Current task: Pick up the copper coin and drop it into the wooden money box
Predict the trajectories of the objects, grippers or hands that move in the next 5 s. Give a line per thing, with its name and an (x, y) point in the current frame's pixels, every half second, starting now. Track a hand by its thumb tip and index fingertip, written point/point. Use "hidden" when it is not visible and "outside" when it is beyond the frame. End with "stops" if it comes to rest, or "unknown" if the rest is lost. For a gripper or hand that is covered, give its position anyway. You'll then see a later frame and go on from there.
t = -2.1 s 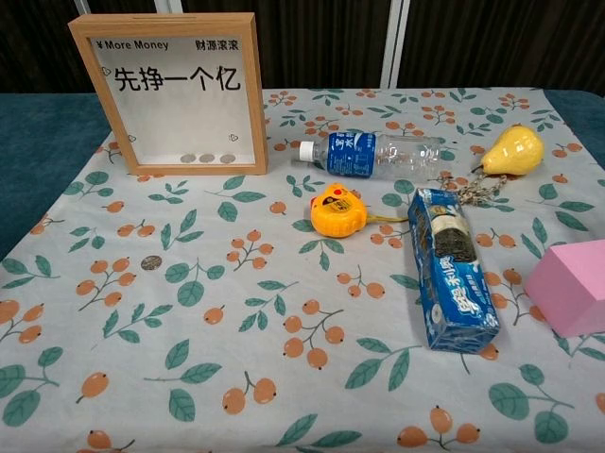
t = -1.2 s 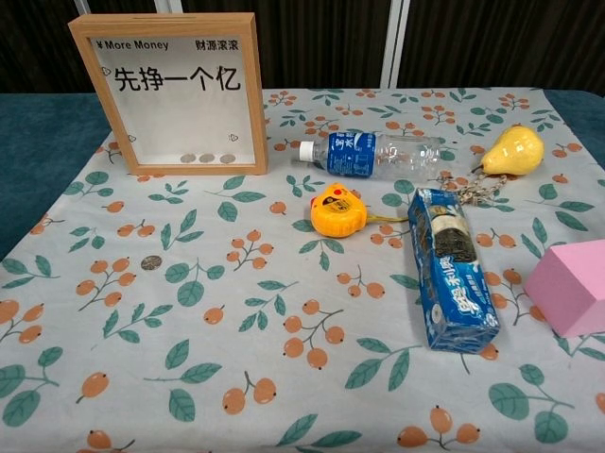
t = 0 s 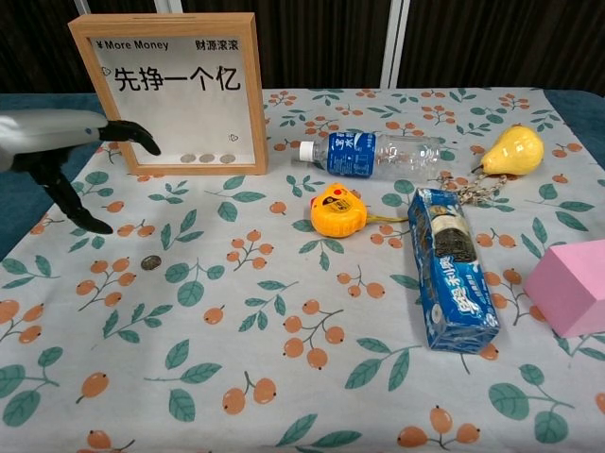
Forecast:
silver and black robot hand: (111, 230)/(158, 153) (137, 249)/(180, 184) (137, 260)/(176, 199) (147, 264)/(182, 206) (153, 267)/(186, 214) (153, 267)/(181, 217) (151, 268)/(177, 221) (150, 269)/(173, 231) (153, 270)/(168, 243) (154, 269)/(163, 251) (154, 267)/(157, 254)

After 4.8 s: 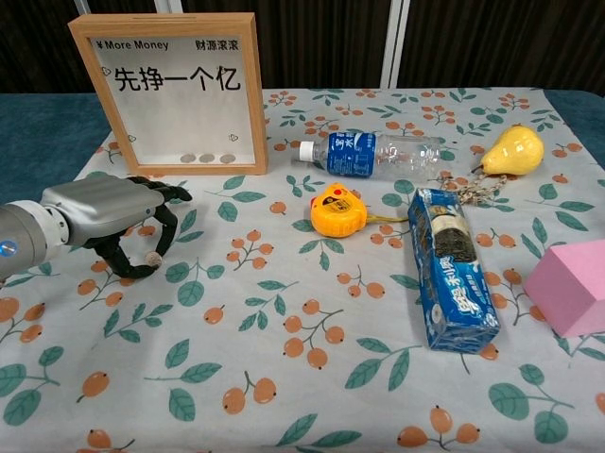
copper coin: (153, 259) (150, 256) (151, 247) (150, 228) (187, 142) hidden hidden hidden hidden (159, 1) (158, 6)
silver and black robot hand: (154, 268)/(159, 255) (154, 263)/(156, 252) (153, 251)/(154, 245) (154, 232)/(156, 227) (187, 147)/(192, 141) outside outside outside outside (158, 1)/(165, 0) (159, 5)/(165, 1)

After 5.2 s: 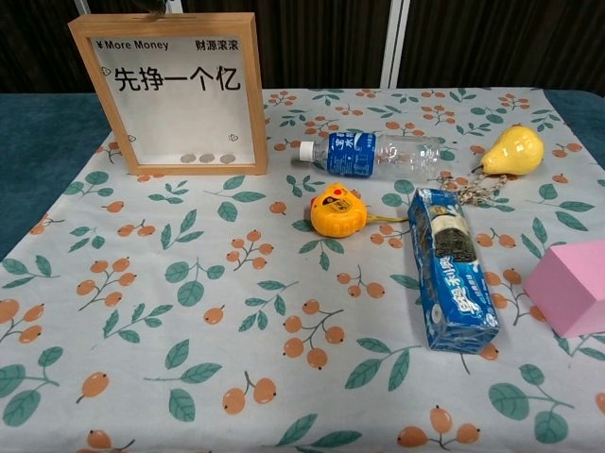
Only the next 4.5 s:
copper coin: (157, 9) (159, 10) (162, 11) (163, 14) (164, 14) hidden hidden (209, 153) stops
silver and black robot hand: (160, 8)/(164, 1) (162, 8)/(166, 2) (166, 12)/(169, 4) (166, 16)/(170, 7) (167, 18)/(170, 8) (167, 19)/(170, 8) (167, 19)/(173, 8) outside outside outside

